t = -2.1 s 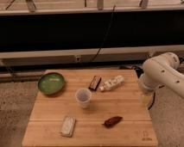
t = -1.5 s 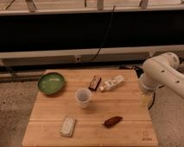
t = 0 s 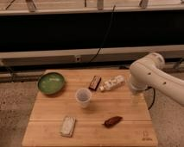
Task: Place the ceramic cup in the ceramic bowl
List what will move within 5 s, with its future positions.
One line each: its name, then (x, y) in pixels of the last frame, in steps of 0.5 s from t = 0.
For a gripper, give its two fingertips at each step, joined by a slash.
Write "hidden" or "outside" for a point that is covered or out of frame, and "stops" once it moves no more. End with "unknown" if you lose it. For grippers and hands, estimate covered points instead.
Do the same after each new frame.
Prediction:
robot's right gripper: (131, 106)/(125, 85) (125, 106)/(117, 85) (115, 107)/(105, 87) (109, 110)/(98, 91) (105, 112)/(92, 94) (103, 112)/(89, 96) (100, 113)/(86, 98) (99, 113)/(84, 99) (98, 113)/(83, 99) (97, 113)/(82, 100) (97, 113)/(82, 100)

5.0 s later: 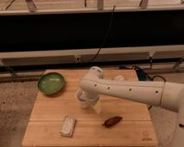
translucent white cup: (84, 98) (84, 98) (84, 98) (84, 98) (84, 98) (83, 98) (82, 100) (85, 102) (84, 102) (84, 101) (83, 100)
robot's right gripper: (97, 113)/(82, 100) (96, 113)/(81, 100) (95, 113)/(80, 100) (95, 113)/(80, 100) (94, 113)/(80, 101) (94, 114)/(79, 102) (90, 111)/(84, 107) (89, 109)/(88, 109) (89, 109)/(88, 108) (88, 108)/(87, 107) (87, 106)/(86, 106)

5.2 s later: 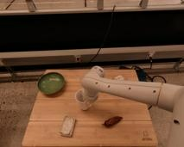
translucent white cup: (83, 99) (81, 96) (79, 93) (77, 90) (74, 86) (67, 83) (62, 81) (59, 80) (56, 79) (55, 79) (54, 78)
robot's right gripper: (87, 106)/(86, 105) (86, 103)/(85, 103) (85, 101)/(84, 100) (82, 96)/(81, 95) (78, 92)/(77, 92) (72, 89)/(71, 88) (67, 87)/(66, 86) (63, 85)/(62, 85) (62, 84)/(61, 84) (63, 85)/(59, 83) (63, 85)/(58, 82)

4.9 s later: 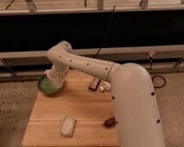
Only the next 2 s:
robot's right gripper: (63, 85)/(58, 82) (66, 86)/(55, 80) (65, 85)/(55, 79) (63, 84)/(56, 80) (65, 85)/(54, 79)

